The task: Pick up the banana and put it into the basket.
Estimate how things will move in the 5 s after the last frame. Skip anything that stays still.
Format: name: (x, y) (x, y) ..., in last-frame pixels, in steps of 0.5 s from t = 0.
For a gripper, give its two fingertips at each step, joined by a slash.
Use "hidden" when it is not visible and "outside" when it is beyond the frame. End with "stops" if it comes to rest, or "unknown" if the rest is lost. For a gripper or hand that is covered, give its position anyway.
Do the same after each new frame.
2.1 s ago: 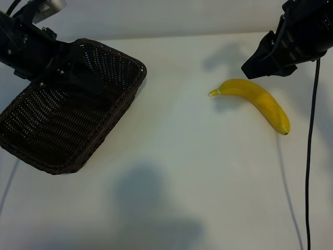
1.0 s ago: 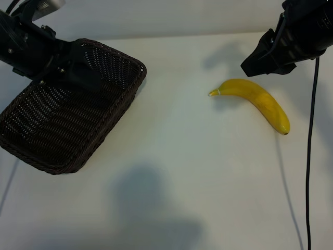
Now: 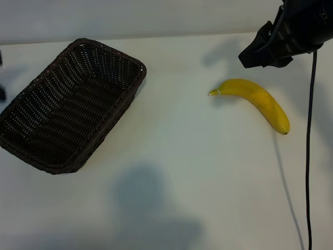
dark brown wicker basket: (72, 106) (72, 106) (72, 106) (72, 106) (74, 87) (102, 84) (138, 86) (150, 95) (153, 98) stops
robot's left gripper: outside/(1, 94) outside/(12, 150) outside (9, 163)/(23, 145) (6, 119)/(13, 114) (36, 95)/(43, 92) (84, 87)/(91, 86) (98, 94)/(104, 92) (101, 98)/(107, 96) (83, 97)/(105, 94) (51, 40)/(76, 36)
robot's right gripper: (244, 61)/(262, 46) (244, 60)/(262, 46) (244, 60)/(262, 46) (244, 60)/(262, 46) (243, 58)/(262, 44) (243, 58)/(261, 44) (242, 56)/(261, 43) (241, 53)/(261, 39) (241, 51)/(260, 38) (241, 47)/(260, 34) (237, 34)/(257, 21)

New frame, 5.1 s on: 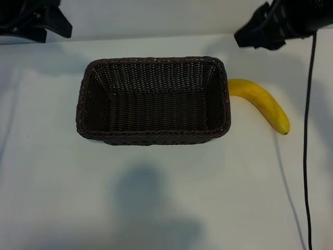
yellow banana: (255, 100) (255, 100) (255, 100) (256, 99) (257, 97) (259, 94) (267, 79) (269, 65) (237, 69) (172, 78) (168, 98)
robot's left gripper: (48, 36)/(72, 31) (71, 88)/(90, 82) (82, 81)/(100, 74) (83, 71)/(100, 63) (84, 62)/(100, 54) stops
robot's right gripper: (238, 38)/(258, 25) (293, 72)/(314, 61) (266, 88)/(282, 78) (248, 92)/(262, 80) (258, 100)/(272, 88) (258, 109)/(271, 99) (271, 78)/(285, 68) (272, 60)/(287, 51) (242, 54)/(257, 46) (172, 71)/(185, 61) (161, 74)/(181, 61)

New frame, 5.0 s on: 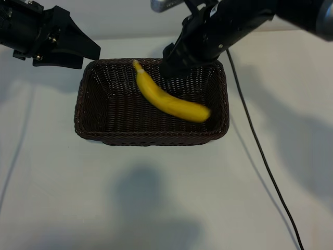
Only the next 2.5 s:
yellow banana: (168, 100) (151, 107) stops
robot's left gripper: (84, 63)/(100, 54) (83, 64)/(99, 56) (83, 64)/(99, 57) (80, 65)/(97, 60) stops
robot's right gripper: (162, 73)/(182, 60) (231, 40)/(248, 30) (234, 79)/(246, 66) (231, 72)/(243, 58) stops

